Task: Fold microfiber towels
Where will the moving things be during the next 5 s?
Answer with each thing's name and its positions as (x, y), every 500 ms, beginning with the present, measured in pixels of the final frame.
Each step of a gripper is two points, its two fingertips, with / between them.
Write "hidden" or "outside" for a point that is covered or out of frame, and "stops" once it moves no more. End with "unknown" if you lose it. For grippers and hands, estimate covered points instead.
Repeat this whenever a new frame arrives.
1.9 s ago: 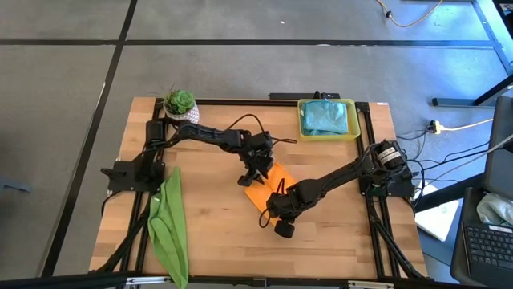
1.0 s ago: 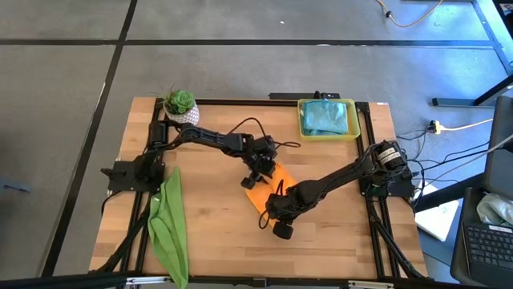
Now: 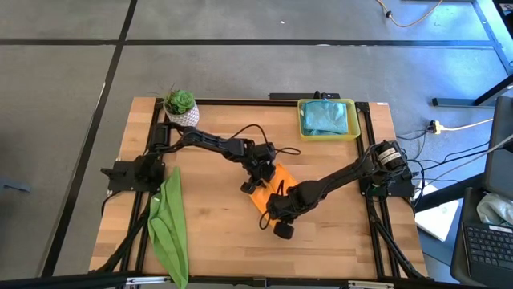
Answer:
orange microfiber towel: (277, 193) (278, 193) (281, 195) (283, 196) (285, 195) stops
robot's left gripper: (267, 183)/(265, 187) (269, 179)/(269, 179) (284, 194)/(281, 197) (285, 199)/(281, 204) (285, 192)/(282, 197) (280, 200)/(277, 204) (284, 184)/(281, 189) (281, 189)/(279, 194) (278, 189)/(275, 194) (283, 186)/(281, 190) (286, 186)/(283, 190)
robot's right gripper: (282, 219)/(282, 219) (290, 214)/(290, 214) (297, 214)/(297, 214) stops

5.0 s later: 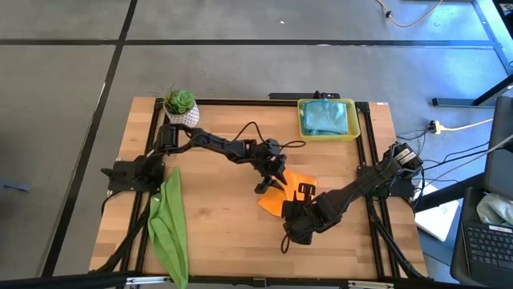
robot's left gripper: (286, 186)/(283, 190) (286, 190)/(282, 194) (288, 193)/(283, 199) (280, 191)/(277, 195) (271, 189)/(271, 190) (283, 178)/(283, 178) (287, 168)/(286, 169) (283, 162)/(282, 165) (266, 168)/(266, 168) (253, 167)/(253, 168) (249, 176)/(249, 176)
robot's right gripper: (294, 212)/(294, 212) (294, 212)/(294, 212) (294, 211)/(294, 211) (295, 207)/(295, 207) (301, 200)/(301, 200) (311, 190)/(311, 190) (316, 185)/(316, 185) (318, 184)/(318, 181) (315, 182)/(320, 176) (304, 177)/(313, 169) (300, 184)/(307, 176)

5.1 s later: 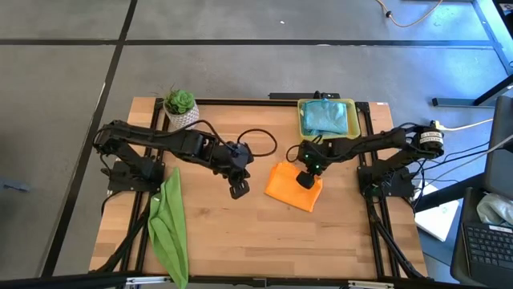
orange microfiber towel: (293, 185) (291, 188) (289, 189) (310, 146) (325, 121) stops
robot's left gripper: (249, 177)/(249, 177) (247, 177)/(247, 177) (240, 180)/(240, 180) (237, 181)/(237, 181) (236, 183)/(236, 183) (235, 186)/(236, 186) (235, 186)/(235, 187) (215, 175)/(216, 176) (197, 205)/(202, 211) (168, 231)/(175, 234) (160, 233)/(168, 234)
robot's right gripper: (301, 185)/(306, 178) (300, 182)/(300, 181) (297, 180)/(297, 180) (313, 141)/(313, 140) (330, 108)/(330, 108) (329, 107)/(329, 106) (325, 106)/(328, 98) (310, 101)/(316, 94) (294, 131)/(296, 123) (279, 154)/(279, 144) (279, 170)/(278, 160)

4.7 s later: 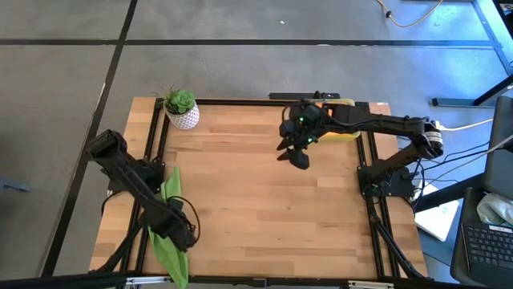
green microfiber towel: (169, 226) (169, 226) (169, 226) (173, 228) (189, 221) (208, 210) (237, 182) (237, 182) (235, 178) stops
robot's left gripper: (164, 229)/(171, 232) (161, 231)/(169, 233) (164, 230)/(171, 232) (172, 234)/(172, 234) (184, 226)/(184, 226) (212, 200)/(212, 200) (235, 172)/(238, 172) (222, 174)/(225, 176) (212, 185)/(214, 188) (209, 193)/(211, 195) (204, 208)/(204, 208)
robot's right gripper: (278, 160)/(277, 151) (282, 176)/(280, 166) (283, 178)/(281, 168) (279, 175)/(277, 165) (279, 174)/(277, 164) (278, 174)/(277, 164) (283, 191)/(284, 183) (272, 194)/(274, 186) (260, 205)/(263, 197) (260, 210)/(263, 204) (272, 207)/(272, 206)

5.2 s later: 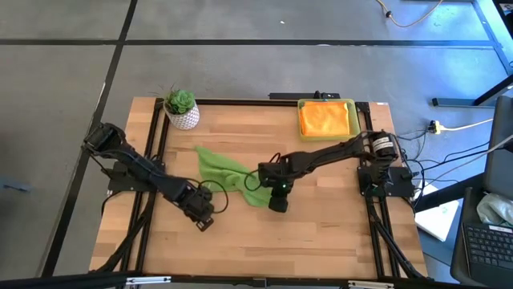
green microfiber towel: (235, 176) (238, 178) (238, 178) (238, 178) (238, 178) (241, 181) (248, 185) (244, 189) (245, 194) stops
robot's left gripper: (200, 216)/(200, 216) (213, 206)/(213, 206) (203, 183)/(209, 186) (208, 180)/(214, 183) (212, 187)/(218, 190) (218, 190)/(219, 190) (226, 185)/(226, 185) (233, 178)/(233, 178) (236, 177)/(236, 177) (235, 187)/(235, 187) (229, 182)/(230, 182)
robot's right gripper: (275, 201)/(275, 200) (275, 195)/(275, 195) (265, 192)/(265, 190) (269, 193)/(269, 191) (272, 194)/(272, 191) (271, 192)/(272, 190) (266, 191)/(265, 188) (244, 180)/(243, 177) (239, 180)/(237, 168) (236, 182)/(235, 178) (238, 181)/(238, 180)

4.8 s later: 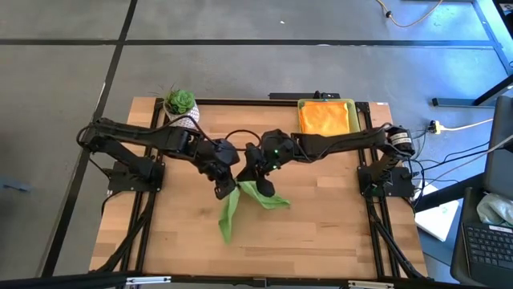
green microfiber towel: (247, 200) (246, 187) (246, 175) (247, 164) (248, 154) (251, 144) (253, 139) (257, 138) (265, 139) (267, 143) (262, 145)
robot's left gripper: (235, 186)/(235, 186) (224, 180)/(225, 182) (219, 192)/(221, 194) (221, 189)/(225, 195) (227, 178)/(232, 188) (228, 161)/(234, 170) (236, 153)/(244, 161) (248, 139)/(256, 145) (247, 119)/(256, 125) (241, 110)/(251, 117) (250, 116)/(259, 125)
robot's right gripper: (236, 181)/(236, 181) (237, 168)/(237, 167) (243, 160)/(243, 160) (245, 135)/(245, 135) (248, 121)/(248, 121) (251, 113)/(251, 113) (251, 105)/(251, 105) (251, 107)/(251, 107) (261, 114)/(261, 113) stops

